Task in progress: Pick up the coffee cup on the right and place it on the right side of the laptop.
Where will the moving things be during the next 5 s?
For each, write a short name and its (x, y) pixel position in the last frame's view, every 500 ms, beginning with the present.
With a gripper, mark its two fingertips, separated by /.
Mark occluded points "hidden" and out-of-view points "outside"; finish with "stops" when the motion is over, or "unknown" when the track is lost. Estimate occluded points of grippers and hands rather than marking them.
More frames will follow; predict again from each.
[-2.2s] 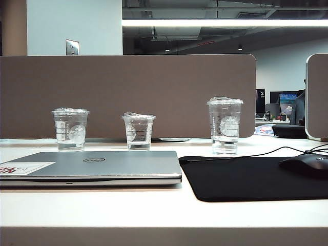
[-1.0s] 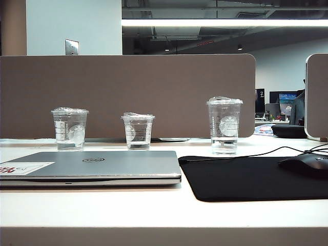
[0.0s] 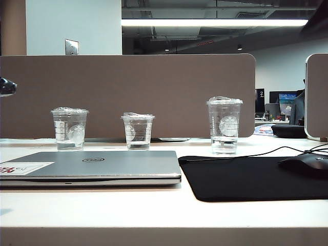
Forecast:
large clear lidded coffee cup: (225, 126) (225, 126) (225, 126) (224, 125) (222, 125) (221, 125) (220, 125) (223, 119) (227, 114) (231, 104) (224, 102)
robot's left gripper: (3, 88)/(3, 88) (13, 84)/(13, 84) stops
robot's right gripper: (303, 31)/outside (240, 128)/(268, 129) (224, 143)/(249, 143) (215, 139)/(238, 138) (212, 142)/(234, 142) (211, 142)/(231, 142) (212, 141)/(231, 142) (214, 139)/(232, 141) (218, 138)/(237, 140) (221, 118)/(241, 120) (214, 116)/(234, 121)

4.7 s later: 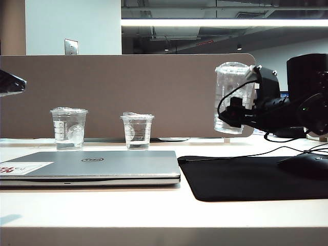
large clear lidded coffee cup: (233, 98) (220, 104) (218, 118) (219, 126) (212, 129) stops
robot's left gripper: (14, 84)/(14, 84) (14, 84)/(14, 84) (14, 84)/(14, 84) (14, 84)/(14, 84) (14, 84)/(14, 84) (14, 84)/(14, 84) (14, 84)/(14, 84) (14, 84)/(14, 84) outside outside outside
robot's right gripper: (221, 115)/(241, 119) (207, 124)/(227, 129) (205, 139)/(226, 144) (207, 150)/(230, 153) (204, 154)/(226, 153) (201, 161)/(229, 159) (214, 169)/(245, 165) (235, 146)/(269, 144) (273, 105)/(273, 105) (293, 24)/(293, 24) (292, 20)/(292, 20)

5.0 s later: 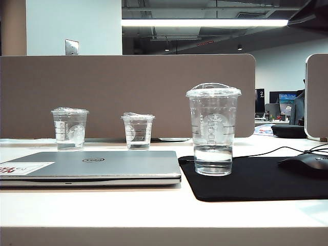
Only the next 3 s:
robot's right gripper: (292, 20)/(292, 21) (293, 26)/(293, 26) (315, 3)/(315, 3) (317, 1)/(318, 1) (317, 1)/(317, 1) outside outside

